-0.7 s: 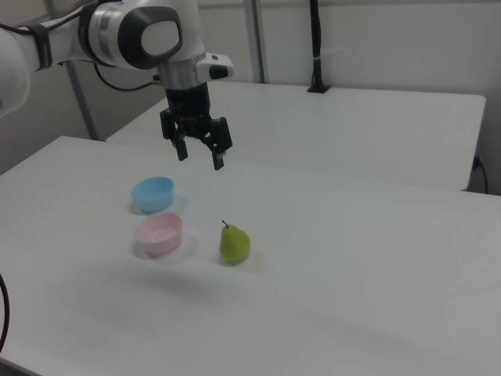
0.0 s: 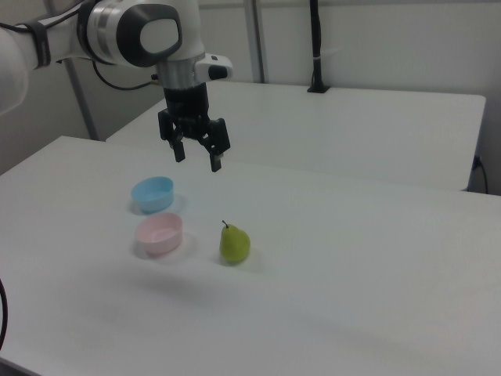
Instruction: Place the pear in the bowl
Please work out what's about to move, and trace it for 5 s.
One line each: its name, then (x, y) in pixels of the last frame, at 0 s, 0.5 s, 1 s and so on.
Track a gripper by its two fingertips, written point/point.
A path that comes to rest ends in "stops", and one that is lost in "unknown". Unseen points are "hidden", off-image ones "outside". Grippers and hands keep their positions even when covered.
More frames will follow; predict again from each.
green pear: (235, 244) (235, 244) (235, 244) (235, 239) (235, 225) (235, 211) (224, 198) (185, 184) (161, 191) (154, 222) (154, 227)
gripper: (216, 170)/(183, 161) (223, 177)/(191, 169) (239, 214)/(208, 205) (249, 239)/(218, 231) (252, 253)/(224, 247) (251, 245)/(228, 241) (243, 199)/(219, 194) (205, 185)/(183, 181) (163, 199)/(140, 196) (163, 233)/(141, 230) (170, 226)/(140, 222)

